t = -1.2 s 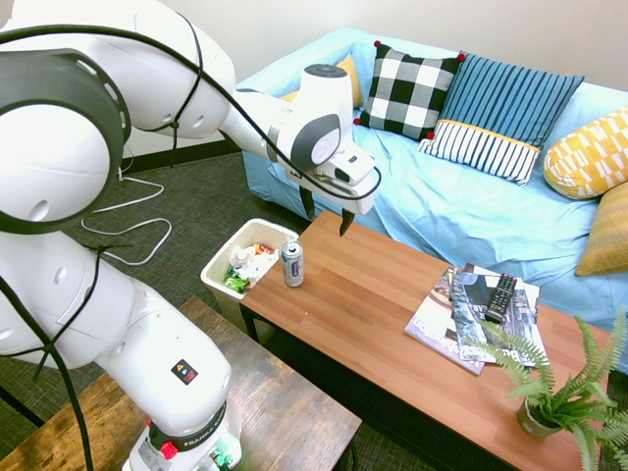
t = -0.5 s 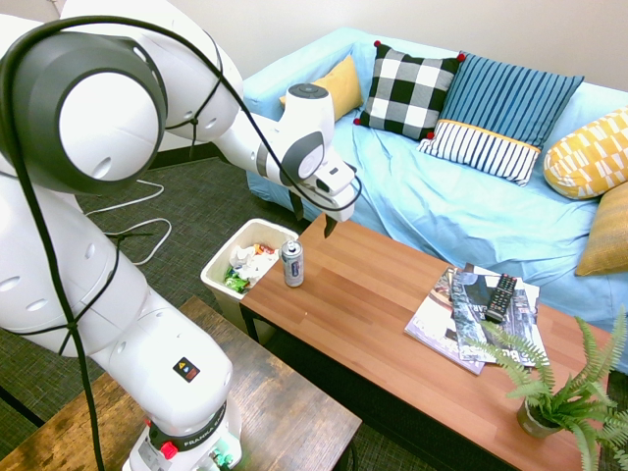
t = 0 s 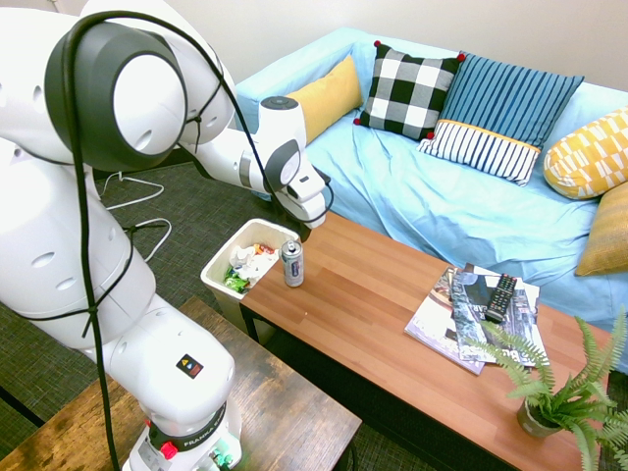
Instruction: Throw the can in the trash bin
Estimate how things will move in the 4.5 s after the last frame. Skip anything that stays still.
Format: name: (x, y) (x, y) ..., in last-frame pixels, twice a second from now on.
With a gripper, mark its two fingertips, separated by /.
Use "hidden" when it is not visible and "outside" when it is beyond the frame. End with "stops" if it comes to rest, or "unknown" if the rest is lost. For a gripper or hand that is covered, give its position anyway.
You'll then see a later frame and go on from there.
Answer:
silver drink can: (292, 264) (292, 264) (292, 264) (292, 264) (293, 265) (277, 255) (255, 242) (255, 237) (254, 240) (254, 245)
gripper: (304, 238)/(284, 220) (299, 256)/(282, 239) (306, 262)/(289, 246) (305, 264)/(289, 249) (302, 266)/(287, 250) (288, 248)/(279, 241) (255, 232)/(246, 229) (258, 230)/(249, 227) (260, 231)/(251, 227) (260, 230)/(247, 225)

